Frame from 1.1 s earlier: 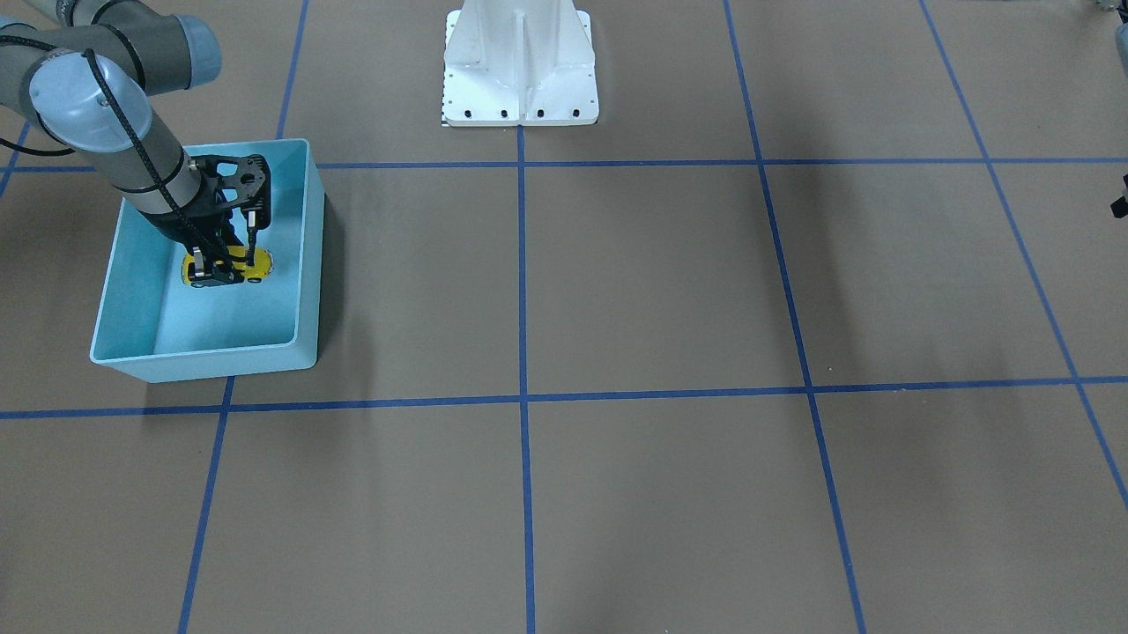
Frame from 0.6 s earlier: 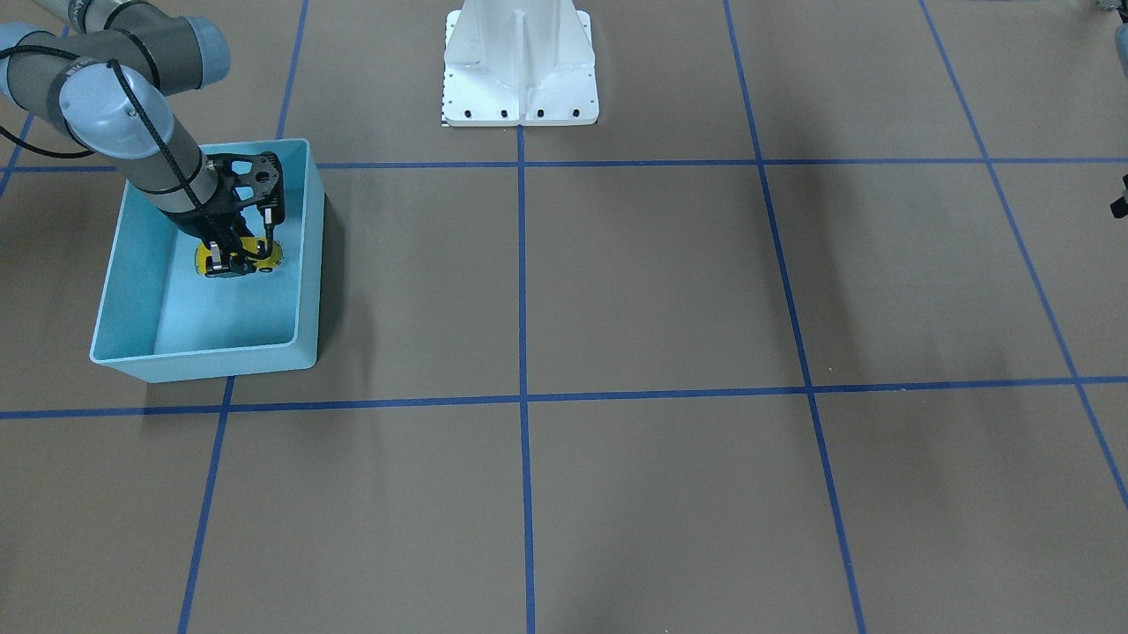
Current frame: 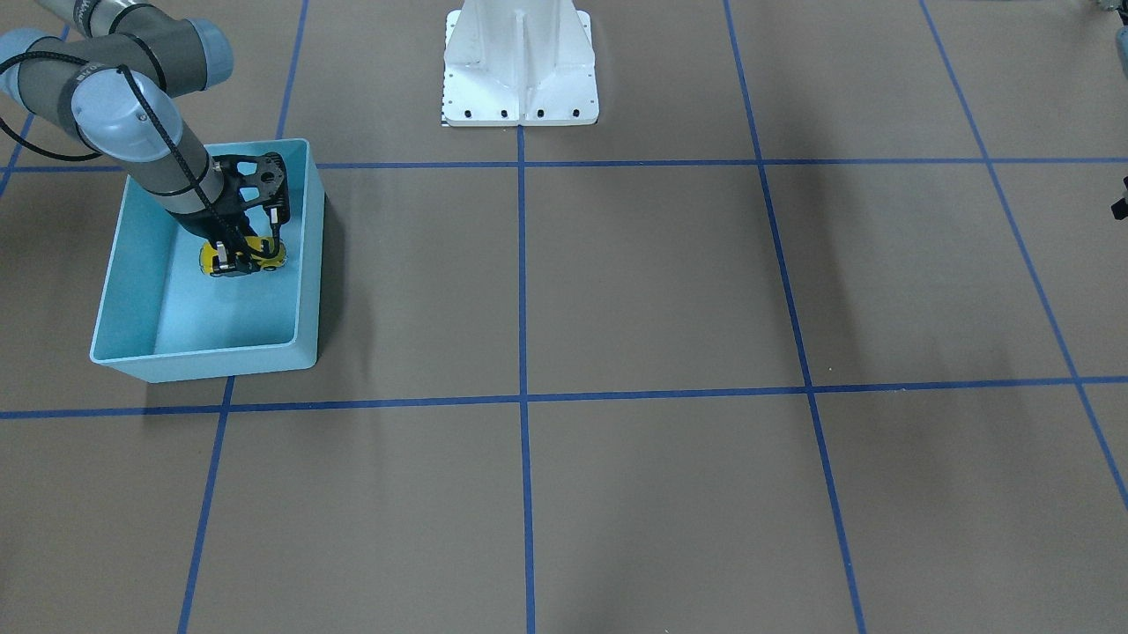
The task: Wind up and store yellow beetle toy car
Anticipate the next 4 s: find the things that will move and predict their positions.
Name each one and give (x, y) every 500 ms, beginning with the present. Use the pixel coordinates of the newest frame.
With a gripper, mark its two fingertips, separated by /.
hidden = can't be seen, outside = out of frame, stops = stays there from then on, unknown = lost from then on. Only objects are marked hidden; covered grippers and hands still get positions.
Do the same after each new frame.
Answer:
robot's right gripper: (251, 240)/(253, 267) (252, 227)/(256, 278) (225, 205)/(215, 261) (122, 189)/(58, 243) outside outside stops

